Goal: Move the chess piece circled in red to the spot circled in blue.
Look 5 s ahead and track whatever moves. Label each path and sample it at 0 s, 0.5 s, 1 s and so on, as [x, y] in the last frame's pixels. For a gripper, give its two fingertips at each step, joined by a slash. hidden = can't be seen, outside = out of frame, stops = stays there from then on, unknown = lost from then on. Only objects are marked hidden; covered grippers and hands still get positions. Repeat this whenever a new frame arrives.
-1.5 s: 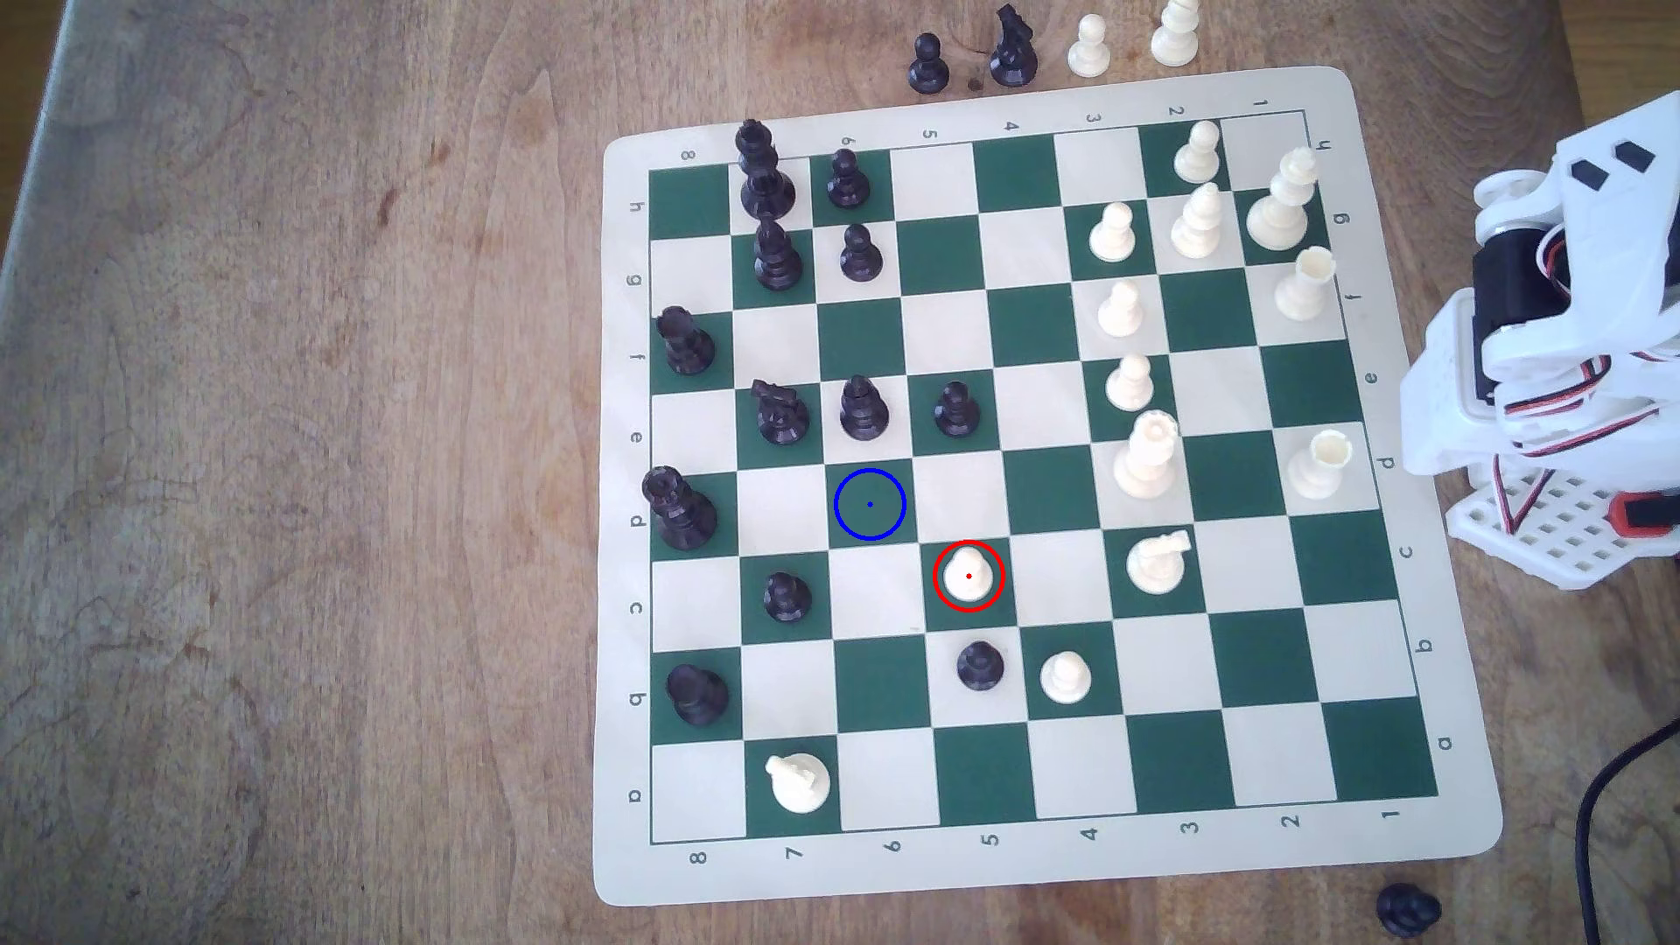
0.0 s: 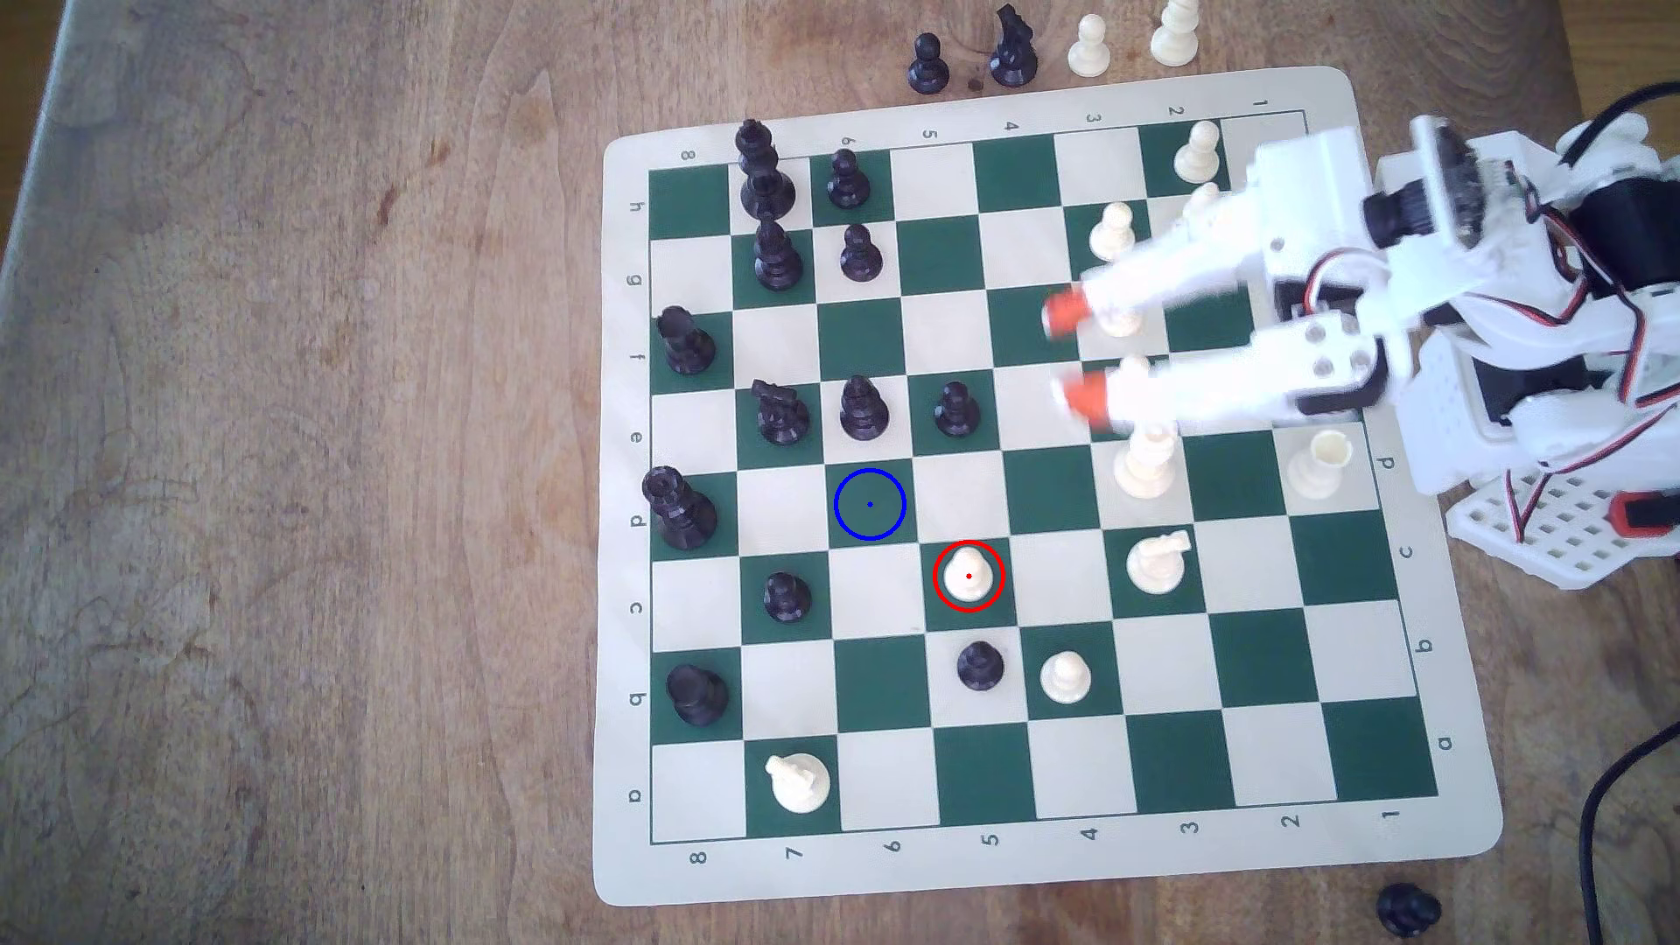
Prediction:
gripper: [1042, 391]/[1035, 354] [1073, 540]/[1051, 490] [1006, 571]/[994, 524] [962, 561]/[961, 507] [965, 569]/[963, 520] [953, 587]/[951, 543] [956, 594]/[954, 557] [958, 594]/[957, 578] [939, 582]/[937, 565] [859, 527]/[859, 511] [850, 513]/[851, 498]

